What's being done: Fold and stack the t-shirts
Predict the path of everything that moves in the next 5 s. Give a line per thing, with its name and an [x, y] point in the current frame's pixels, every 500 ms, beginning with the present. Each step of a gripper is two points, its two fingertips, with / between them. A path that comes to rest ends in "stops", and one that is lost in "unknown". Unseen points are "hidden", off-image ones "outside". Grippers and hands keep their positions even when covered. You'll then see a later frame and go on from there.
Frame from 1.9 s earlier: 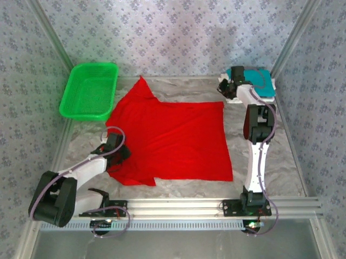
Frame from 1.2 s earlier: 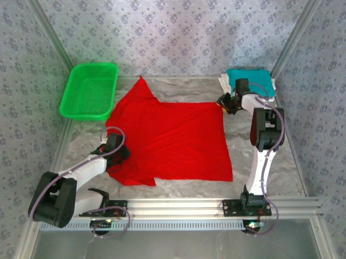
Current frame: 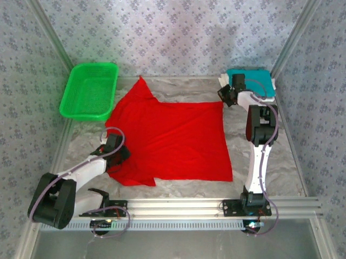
red t-shirt: [166, 139] [166, 139] [166, 139] [166, 139] [166, 139] [165, 137] [164, 136] [166, 134] [168, 132] [174, 123] [174, 123]
robot's left gripper: [116, 153]/[120, 151] [116, 153]/[120, 151] [116, 153]/[120, 151] [116, 153]/[120, 151] [116, 153]/[120, 151] [115, 153]/[120, 151] [115, 154]/[120, 151] [115, 154]/[120, 151] [129, 138]/[133, 137] [141, 116]/[146, 115] [112, 149]/[120, 146]
robot's right gripper: [220, 96]/[220, 96] [216, 102]/[219, 106] [215, 101]/[218, 106] [214, 103]/[217, 108] [214, 102]/[218, 107] [214, 101]/[217, 105] [215, 96]/[215, 97] [215, 96]/[216, 96] [204, 127]/[204, 127] [212, 117]/[213, 117] [210, 114]/[214, 118]

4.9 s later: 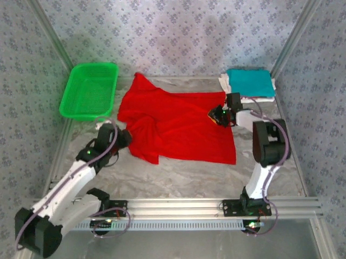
robot's left gripper: [113, 136]/[121, 133] [119, 154]/[128, 151] [128, 148]/[131, 148] [132, 139]/[132, 139] [141, 121]/[147, 121] [132, 134]/[140, 134] [130, 152]/[138, 150] [142, 141]/[142, 141] [141, 138]/[141, 138] [139, 150]/[139, 150] [118, 161]/[127, 156]
robot's right gripper: [209, 116]/[212, 119] [216, 134]/[220, 137] [221, 129]/[225, 133] [224, 131]/[228, 135] [228, 132]/[232, 136] [228, 132]/[232, 136] stops

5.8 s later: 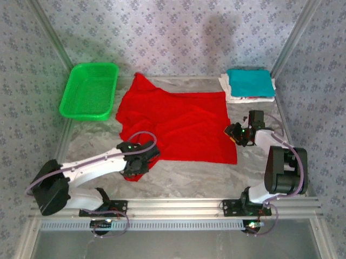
robot's left gripper: [130, 163]/[136, 163] [127, 167]/[135, 167] [127, 169]/[128, 169] [122, 167]/[122, 167] [113, 162]/[113, 162] [114, 163]/[114, 163] [115, 163]/[115, 163] [115, 164]/[115, 164] [114, 161]/[114, 161] [106, 165]/[106, 165] [104, 162]/[104, 162]
robot's right gripper: [225, 133]/[230, 138] [225, 134]/[230, 139] [227, 134]/[231, 139] [227, 135]/[231, 140] [231, 151]/[238, 159] [230, 157]/[237, 165] [231, 160]/[237, 167] [232, 160]/[235, 165] [233, 155]/[233, 155] [240, 157]/[240, 157] [240, 153]/[240, 154]

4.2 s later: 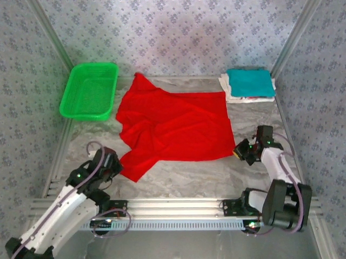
robot's left gripper: [112, 161]/[112, 161] [105, 166]/[105, 165] [102, 160]/[102, 160] [99, 167]/[99, 167] [103, 163]/[103, 163] [106, 146]/[106, 146] [106, 133]/[106, 132] [109, 122]/[110, 122] [110, 117]/[110, 117] [111, 115]/[111, 115] [108, 105]/[118, 104]
robot's right gripper: [234, 153]/[234, 154] [239, 158]/[239, 159] [241, 151]/[241, 151] [238, 157]/[239, 158] [237, 158]/[237, 159] [236, 152]/[236, 152] [235, 150]/[235, 150] [234, 149]/[234, 149] [233, 145]/[233, 145] [231, 139]/[231, 140] [229, 128]/[231, 131]

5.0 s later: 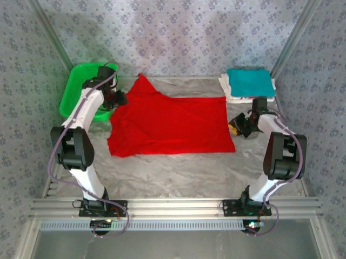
robot's left gripper: [108, 104]/[118, 102] [111, 120]/[118, 118] [114, 132]/[121, 130] [114, 132]/[123, 130] [118, 136]/[125, 134] [124, 140]/[126, 139] [126, 136]/[126, 136] [134, 115]/[139, 114] [121, 106]/[131, 106] [116, 143]/[124, 142] [115, 142]/[122, 140]
robot's right gripper: [229, 126]/[231, 130] [208, 129]/[208, 130] [188, 140]/[189, 140] [191, 127]/[191, 127] [191, 117]/[192, 117] [191, 111]/[195, 111] [191, 111]/[195, 113] [191, 112]/[195, 113] [193, 116]/[197, 117] [195, 144]/[195, 144] [198, 137]/[198, 137]

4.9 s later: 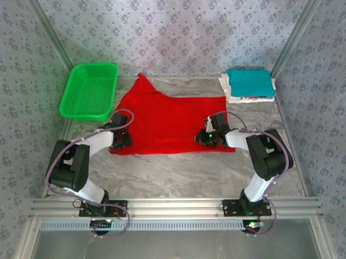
red t-shirt: [165, 122] [165, 122] [165, 121] [166, 123] [170, 133] stops
robot's left gripper: [115, 142]/[122, 141] [114, 141]/[121, 139] [112, 141]/[120, 140] [112, 142]/[120, 141] [116, 158]/[124, 155] [122, 95]/[131, 93] [133, 91]/[142, 90] [133, 92]/[142, 91] [137, 92]/[143, 91] [136, 93]/[142, 92] [140, 93]/[140, 93]
robot's right gripper: [195, 141]/[196, 141] [204, 128]/[204, 128] [208, 122]/[209, 122] [206, 135]/[206, 135] [215, 146]/[215, 146] [211, 111]/[214, 113] [210, 107]/[213, 109] [209, 111]/[213, 113] stops

